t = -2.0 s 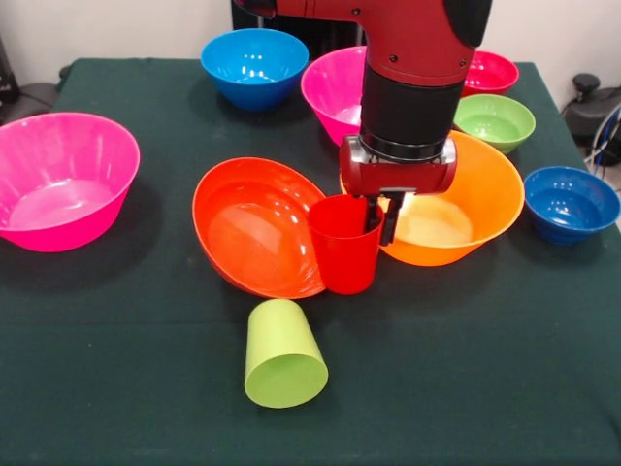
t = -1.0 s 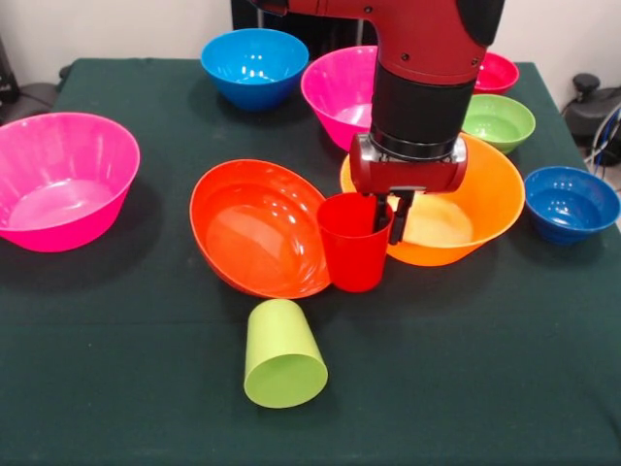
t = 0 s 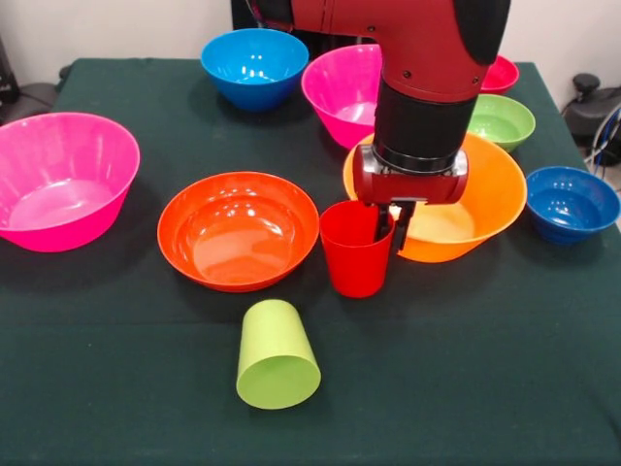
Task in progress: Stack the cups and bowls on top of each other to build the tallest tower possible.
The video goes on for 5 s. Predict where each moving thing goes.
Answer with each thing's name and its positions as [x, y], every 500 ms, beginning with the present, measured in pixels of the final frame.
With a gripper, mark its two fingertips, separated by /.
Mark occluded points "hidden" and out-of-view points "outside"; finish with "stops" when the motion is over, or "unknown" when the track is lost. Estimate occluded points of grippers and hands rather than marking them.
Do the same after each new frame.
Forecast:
large yellow-orange bowl: [435, 192] [439, 188] [442, 186] [443, 185] [451, 181] stops
gripper: [392, 250]/[392, 250] [385, 251]/[385, 251] [386, 250]/[386, 250] [386, 250]/[386, 250] [407, 256]/[371, 254] [404, 257]/[369, 255] [407, 252]/[371, 251] [415, 235]/[376, 233] [411, 225]/[370, 222] [418, 208]/[379, 206] [428, 181]/[389, 180]

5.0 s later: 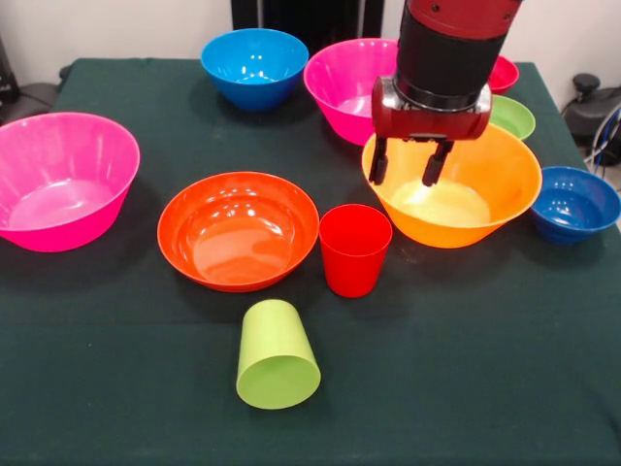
gripper: [427, 183]/[389, 182] [422, 168]/[383, 167] [404, 161]/[366, 161] [427, 174]/[389, 174] [473, 180]/[435, 182] [459, 178]/[421, 179] [436, 181]/[397, 183] [426, 187]/[388, 188] [421, 181]/[384, 183] [418, 183]/[382, 185] [414, 184]/[378, 186]

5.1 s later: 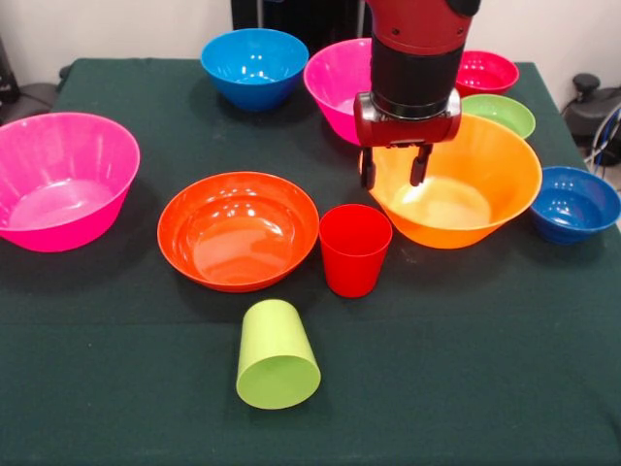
gripper: [415, 184]/[379, 186] [415, 185]/[379, 188] [396, 193]/[360, 195] [375, 193]/[338, 195] [362, 167]/[322, 169] [342, 186]/[301, 187] [326, 237]/[283, 239] [326, 256]/[281, 265] [303, 314]/[255, 326] [305, 329]/[261, 341] [319, 334]/[275, 346]

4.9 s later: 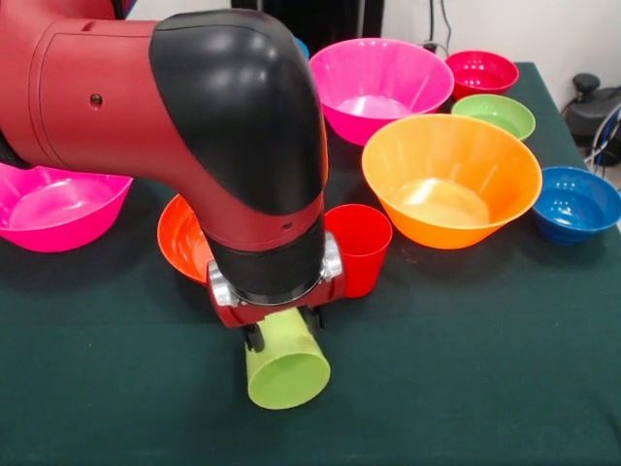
shallow red-orange bowl: [238, 231] [238, 231] [238, 231] [238, 231] [238, 231] [238, 231] [238, 231] [238, 231] [238, 231] [233, 223] [232, 217]
green cup: [285, 356] [289, 361] [290, 362] [290, 362] [290, 362] [290, 362] [290, 362] [290, 362] [285, 353] [258, 326] [247, 319]
gripper: [315, 332]/[272, 344] [321, 337]/[279, 354] [311, 344]/[268, 362] [300, 340]/[254, 358] [323, 339]/[275, 359] [357, 340]/[309, 363] [358, 343]/[311, 365] [382, 353]/[339, 375] [378, 354]/[339, 374] [334, 327]/[299, 345] [311, 321]/[276, 338]

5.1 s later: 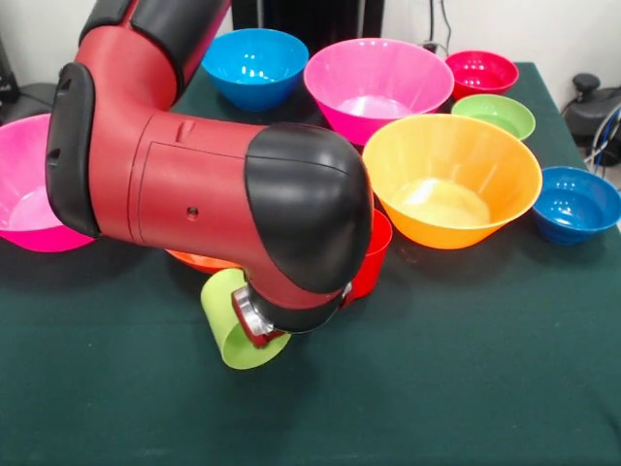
shallow red-orange bowl: [232, 217] [233, 211] [234, 209] hidden hidden [235, 196] stops
green cup: [245, 318] [234, 310] [223, 303] [199, 288] [196, 291] [176, 281] [108, 209] [132, 182] [234, 188] [306, 182] [358, 156]
gripper: [309, 322]/[274, 339] [288, 308]/[253, 325] [264, 269]/[230, 285] [235, 271]/[235, 271] [235, 275]/[235, 275] [227, 268]/[227, 268] [162, 187]/[162, 187] [211, 174]/[211, 174] [294, 172]/[294, 172] [352, 166]/[352, 166] [396, 145]/[396, 145]

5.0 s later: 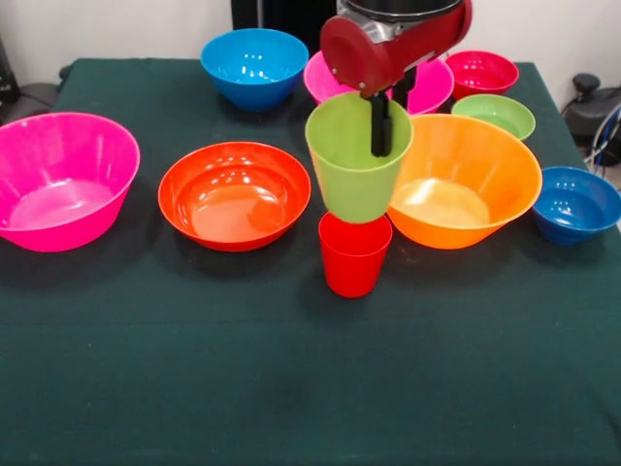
green cup: [358, 156] [366, 126] [344, 111] [336, 117] [343, 127] [346, 132] [341, 140] [329, 142] [328, 142] [339, 156] [341, 167]
gripper: [396, 145]/[396, 145] [403, 117]/[403, 117] [375, 104]/[375, 104] [368, 112]/[368, 112] [378, 122]/[378, 122] [375, 124]/[375, 124] [376, 135]/[376, 135] [360, 137]/[360, 137] [356, 136]/[356, 136] [370, 150]/[370, 150] [373, 162]/[373, 162]

